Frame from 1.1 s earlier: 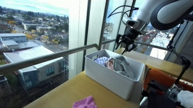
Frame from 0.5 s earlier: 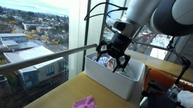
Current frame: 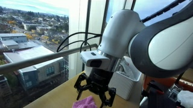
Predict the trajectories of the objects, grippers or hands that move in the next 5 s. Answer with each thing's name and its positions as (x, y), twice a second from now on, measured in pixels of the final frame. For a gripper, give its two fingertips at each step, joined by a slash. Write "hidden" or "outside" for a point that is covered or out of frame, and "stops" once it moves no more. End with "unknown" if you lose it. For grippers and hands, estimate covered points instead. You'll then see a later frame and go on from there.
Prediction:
pink cloth: (84, 105) (83, 106) (80, 106) (75, 103) (78, 75) (92, 42) (109, 29) (110, 58) (112, 65) (113, 65) (114, 65)
grey and pale pink towel: (120, 67) hidden hidden (120, 67) (120, 67) (120, 67) (120, 67) (121, 68) (124, 72) stops
gripper: (79, 99)/outside outside outside (75, 104)/(77, 105) (80, 59)/(82, 60) (97, 24)/(98, 26) (114, 14)/(115, 15) (114, 49)/(116, 50) (113, 72)/(116, 75) (107, 62)/(115, 69) (97, 37)/(107, 47)

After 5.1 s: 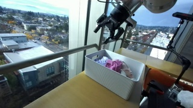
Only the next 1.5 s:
gripper: (95, 33)/(104, 43) (90, 24)/(99, 35) stops

